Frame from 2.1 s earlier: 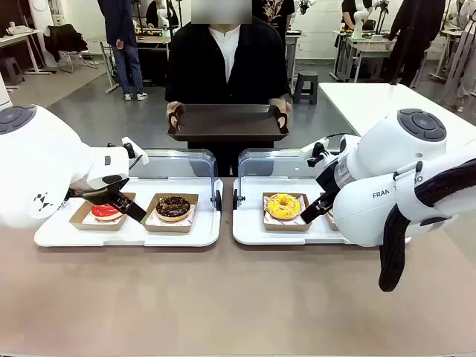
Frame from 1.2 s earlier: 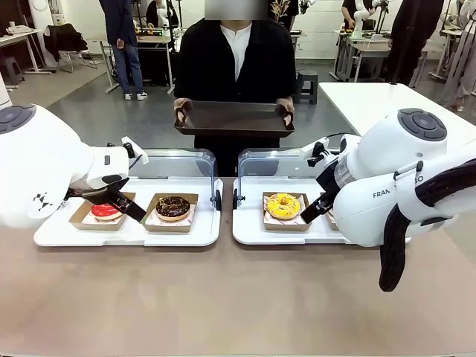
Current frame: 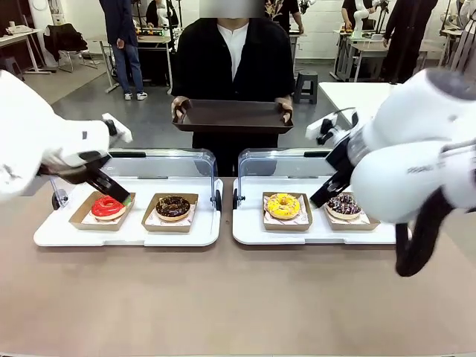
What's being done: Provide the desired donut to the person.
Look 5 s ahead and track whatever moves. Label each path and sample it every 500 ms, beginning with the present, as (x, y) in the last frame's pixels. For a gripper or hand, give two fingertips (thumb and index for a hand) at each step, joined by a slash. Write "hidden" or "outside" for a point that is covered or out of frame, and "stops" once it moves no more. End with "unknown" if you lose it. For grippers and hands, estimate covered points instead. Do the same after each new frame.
hand on the left: (180, 117)/(181, 122) (179, 117)/(181, 122) (180, 116)/(181, 121) (180, 116)/(182, 121) (179, 115)/(182, 120) (178, 115)/(180, 120) (177, 113)/(180, 118) (177, 114)/(180, 119) (173, 114)/(178, 118) (169, 112)/(176, 117) (165, 112)/(173, 116)
hand on the right: (286, 120)/(283, 124) (285, 120)/(283, 123) (286, 119)/(284, 123) (286, 119)/(284, 123) (285, 119)/(283, 123) (283, 118)/(281, 122) (283, 117)/(281, 121) (283, 117)/(281, 121) (281, 101)/(284, 107) (277, 99)/(282, 111) (272, 115)/(275, 135)
robot's left gripper: (129, 204)/(104, 188) (89, 169)/(63, 147) (83, 161)/(56, 137) (77, 152)/(52, 131) (50, 130)/(43, 116) (28, 131)/(35, 120) (13, 140)/(23, 129) (12, 145)/(20, 132) stops
robot's right gripper: (336, 187)/(311, 206) (408, 155)/(378, 177) (431, 142)/(399, 163) (427, 136)/(400, 153) (422, 122)/(421, 131) (438, 135)/(451, 146) (458, 133)/(471, 146) (459, 122)/(472, 137) stops

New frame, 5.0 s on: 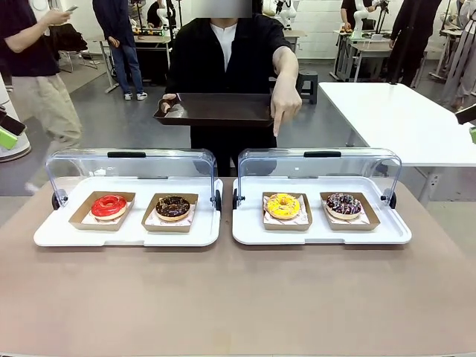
robot's left gripper: (14, 147)/(22, 133) (14, 147)/(22, 133) (14, 147)/(22, 133) (13, 137)/(21, 124) (12, 113)/(21, 104) stops
robot's right gripper: (458, 121)/(472, 137) (458, 121)/(472, 137) (458, 121)/(472, 137) (458, 121)/(472, 137) (458, 121)/(472, 137) (458, 121)/(472, 137) (458, 121)/(472, 137) (426, 119)/(439, 137) (351, 146)/(361, 168) (330, 163)/(338, 186) (330, 161)/(338, 184)

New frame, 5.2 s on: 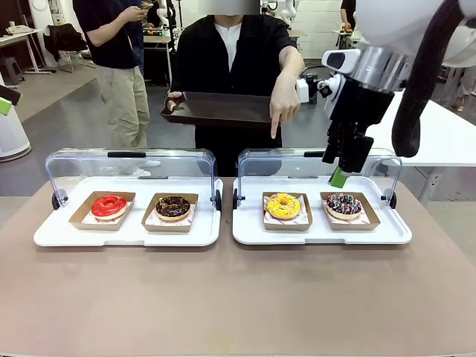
robot's right gripper: (327, 163)/(334, 186) (308, 179)/(312, 201) (310, 190)/(314, 211) (310, 190)/(314, 211) (302, 197)/(306, 218) (302, 202)/(306, 224) (303, 208)/(306, 230) stops

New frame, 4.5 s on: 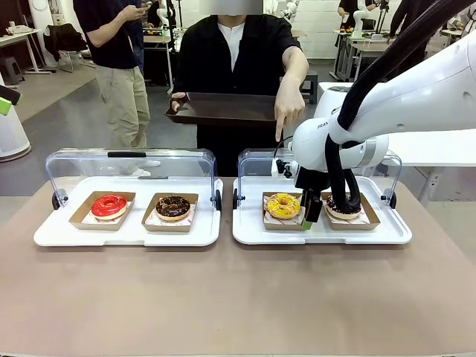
yellow donut in a cardboard box: (286, 210) (286, 210) (286, 210) (284, 209) (284, 208) (285, 209) (286, 210) (287, 178) (286, 147) (283, 128) (281, 126)
hand on the left: (176, 111)/(182, 116) (176, 111)/(182, 116) (176, 111)/(182, 116) (175, 111)/(182, 116) (175, 111)/(181, 116) (174, 112)/(181, 116) (174, 112)/(181, 117) (175, 114)/(179, 118) (174, 114)/(177, 118) (172, 112)/(175, 118) (170, 113)/(171, 119)
hand on the right: (276, 120)/(277, 141) (276, 120)/(278, 141) (275, 120)/(277, 141) (275, 119)/(277, 140) (275, 117)/(276, 136) (276, 111)/(275, 127) (276, 105)/(274, 118) (281, 112)/(279, 120) (284, 115)/(282, 120) stops
robot's right gripper: (304, 207)/(304, 228) (303, 209)/(304, 230) (303, 214)/(304, 231) (302, 221)/(303, 228) (302, 224)/(303, 226) (304, 225)/(304, 225) (305, 217)/(305, 218) (311, 194)/(311, 195) (316, 146)/(316, 146) (304, 132)/(304, 132) (305, 128)/(305, 128)

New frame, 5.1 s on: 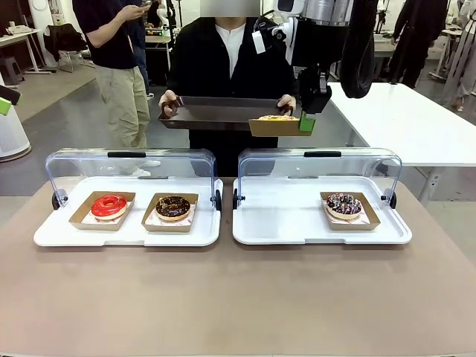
yellow donut in a cardboard box: (281, 126) (281, 126) (281, 126) (271, 117) (262, 107) (265, 111) (266, 120) (264, 123) stops
hand on the left: (169, 114)/(170, 120) (164, 126)/(164, 132) (164, 126)/(165, 132) (164, 125)/(165, 132) (164, 124)/(165, 131) (164, 124)/(165, 131) (164, 124)/(165, 130) (163, 123)/(164, 130) (163, 123)/(164, 130) (161, 123)/(162, 130) (159, 123)/(160, 130)
hand on the right: (287, 114)/(287, 120) (294, 125)/(294, 132) (295, 125)/(295, 132) (296, 127)/(295, 133) (297, 128)/(296, 134) (297, 129)/(296, 134) (297, 127)/(295, 133) (296, 126)/(295, 132) stops
robot's right gripper: (305, 128)/(305, 129) (305, 129)/(305, 129) (305, 129)/(305, 129) (301, 124)/(301, 124) (281, 108)/(281, 108) (286, 112)/(286, 113) (285, 123)/(285, 123) (282, 120)/(286, 127) (281, 115)/(286, 125) (281, 113)/(286, 124) (283, 108)/(289, 119)

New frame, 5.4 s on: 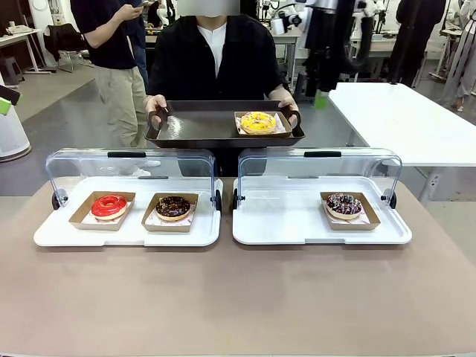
yellow donut in a cardboard box: (262, 124) (262, 123) (262, 119) (265, 113) (266, 113) (266, 115) (265, 115) (266, 116) (268, 117) (270, 114) (271, 112)
hand on the left: (157, 123)/(158, 130) (156, 123)/(158, 130) (159, 119)/(160, 125) (169, 113)/(171, 118) (180, 112)/(180, 118) (180, 113)/(181, 119) (180, 113)/(181, 119) (181, 113)/(178, 117) (170, 91)/(168, 106) (171, 103)/(168, 122) (173, 115)/(167, 137)
hand on the right: (292, 123)/(292, 130) (293, 123)/(292, 129) (292, 120)/(291, 126) (293, 114)/(291, 120) (291, 115)/(289, 120) (290, 116)/(289, 121) (290, 116)/(289, 121) (291, 117)/(289, 122) (292, 118)/(290, 123) (295, 116)/(291, 122) (297, 114)/(292, 120)
robot's right gripper: (307, 97)/(315, 108) (340, 111)/(349, 125) (345, 118)/(354, 133) (345, 118)/(354, 133) (345, 118)/(354, 133) (346, 114)/(355, 128) (370, 93)/(384, 107) (377, 100)/(390, 113) (399, 113)/(411, 123) (406, 117)/(425, 127) (422, 119)/(440, 132)

